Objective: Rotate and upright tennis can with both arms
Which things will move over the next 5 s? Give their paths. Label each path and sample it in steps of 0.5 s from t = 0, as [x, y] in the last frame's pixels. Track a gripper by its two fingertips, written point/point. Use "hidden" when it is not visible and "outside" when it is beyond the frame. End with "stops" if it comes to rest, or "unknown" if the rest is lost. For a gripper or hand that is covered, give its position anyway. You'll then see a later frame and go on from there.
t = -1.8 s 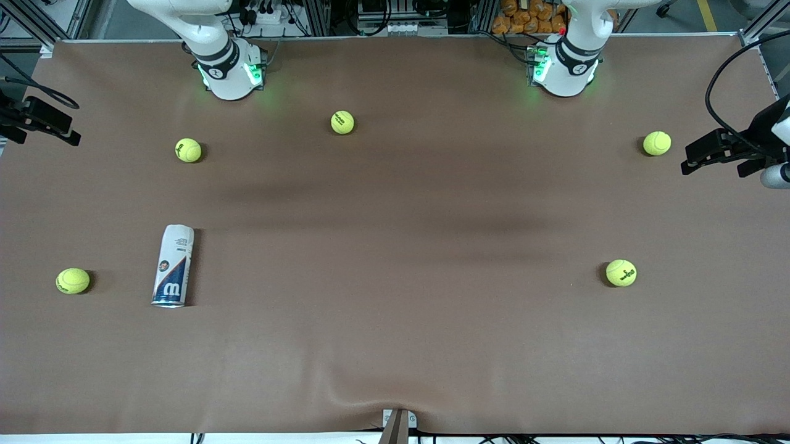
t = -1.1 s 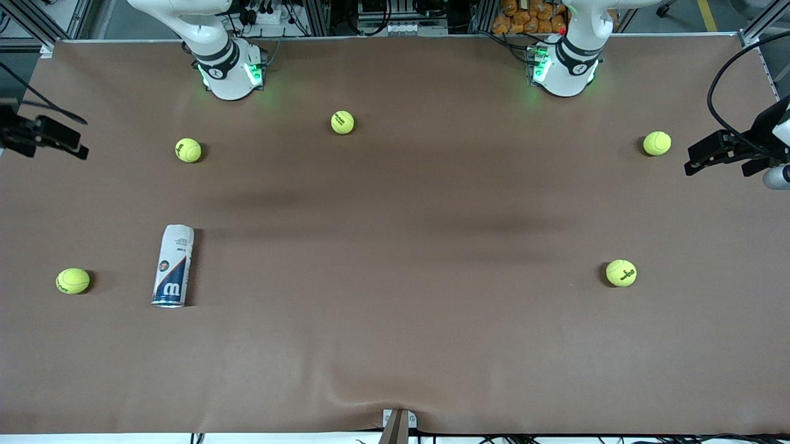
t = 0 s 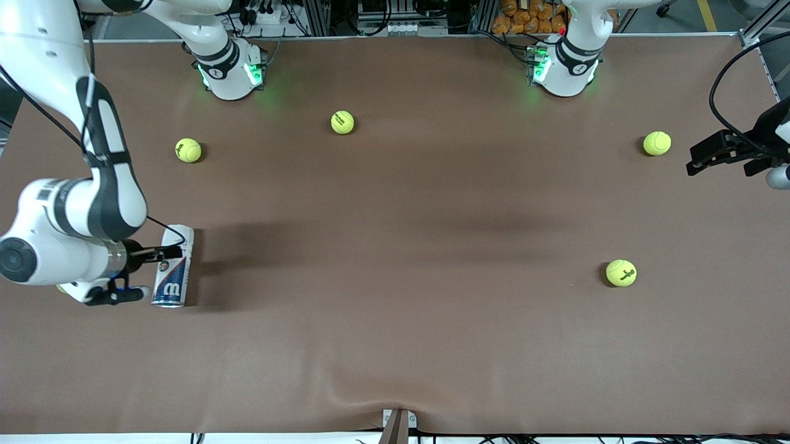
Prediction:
white and blue tennis ball can: [173, 266] [173, 266] [173, 266] [173, 266] [178, 267] [197, 277] [307, 273] [377, 254] [385, 254] stops
robot's right gripper: [147, 258]/[181, 254] [157, 274]/[188, 265] [153, 278]/[185, 268] [160, 275]/[191, 265] [167, 272]/[192, 264] [188, 287]/[209, 274] [296, 296]/[311, 274] [377, 273]/[378, 249] [413, 255]/[410, 234] [400, 269]/[395, 247] [391, 275]/[387, 253]

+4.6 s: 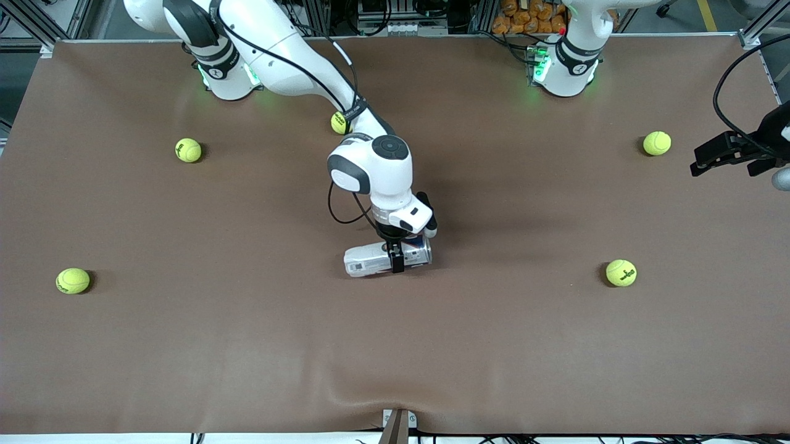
robot's left gripper: [695, 172]/[748, 171] [695, 172]/[748, 171] [695, 172]/[748, 171] [695, 172]/[748, 171] [691, 175]/[743, 174] [677, 183]/[727, 183] [657, 190]/[704, 191] [590, 198]/[624, 204] [548, 210]/[569, 218] [518, 227]/[527, 233] [489, 232]/[497, 237]
robot's right gripper: [396, 273]/[390, 251] [388, 276]/[386, 253] [384, 274]/[383, 248] [388, 274]/[387, 247] [380, 264]/[386, 235] [320, 271]/[344, 243] [195, 266]/[230, 248] [102, 211]/[140, 202] [65, 173]/[107, 169] [53, 148]/[100, 146] [42, 143]/[93, 140]

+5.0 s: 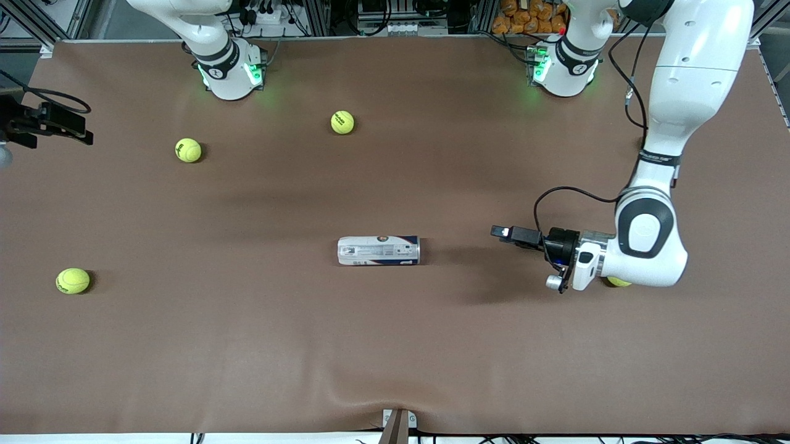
white and blue tennis ball can: [379, 250] [379, 249] [379, 249] [379, 249] [379, 249] [379, 249] [378, 250] [377, 254] [381, 251] [386, 245] [395, 232]
robot's left gripper: [491, 231]/[499, 236] [455, 237]/[464, 239] [455, 240]/[463, 243] [430, 242]/[439, 244] [418, 245]/[428, 246] [407, 248]/[415, 249] [407, 250]/[408, 250] [400, 254]/[401, 255] [399, 256]/[400, 256] [387, 244]/[389, 244] [393, 225]/[395, 224]
robot's right gripper: [43, 144]/[94, 141] [32, 136]/[84, 132] [31, 132]/[82, 135] [25, 136]/[76, 137] [20, 140]/[72, 140] [26, 146]/[77, 147] stops

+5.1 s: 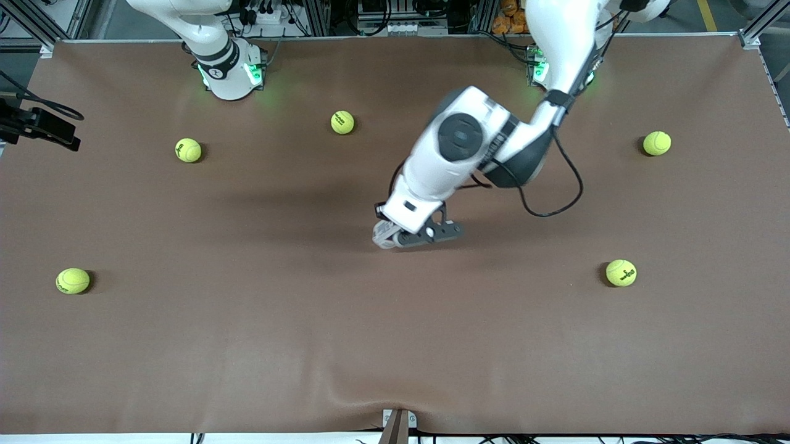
white and blue tennis ball can: [397, 228] [415, 216] [416, 219] [411, 226] [416, 225] stops
robot's left gripper: [395, 220]/[397, 219] [403, 204]/[405, 204] [399, 211]/[401, 211] [396, 216]/[398, 215] [392, 219]/[399, 217] [382, 222]/[405, 218] [380, 220]/[409, 214] [387, 214]/[427, 206] [426, 220]/[469, 212] [491, 233]/[537, 225] [556, 232]/[607, 229]
robot's right gripper: [25, 140]/[80, 147] [12, 134]/[64, 144] [16, 135]/[67, 145] [21, 136]/[71, 145] [22, 135]/[72, 145] [23, 127]/[74, 135] [32, 125]/[82, 132] [34, 127]/[84, 133] [28, 128]/[79, 133] [23, 133]/[74, 139] [23, 134]/[74, 139]

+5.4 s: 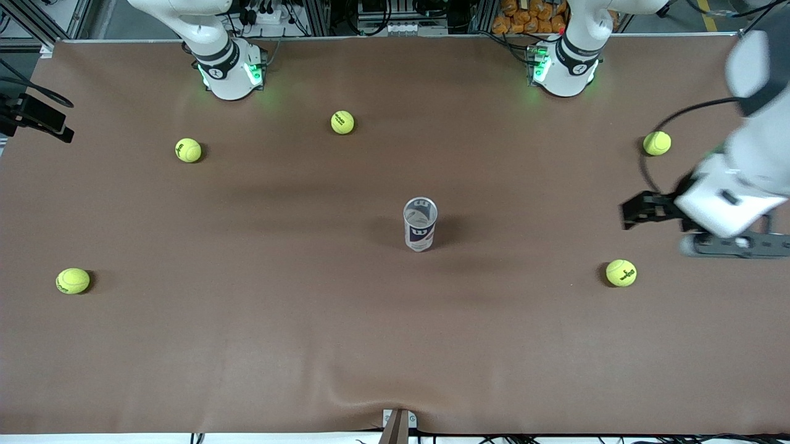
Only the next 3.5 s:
robot's left gripper: [625, 225]/[679, 226] [661, 207]/[715, 211] [659, 175]/[714, 179] [666, 166]/[721, 169] [679, 167]/[736, 170] [689, 167]/[746, 169] [684, 167]/[739, 165] [683, 166]/[738, 164]

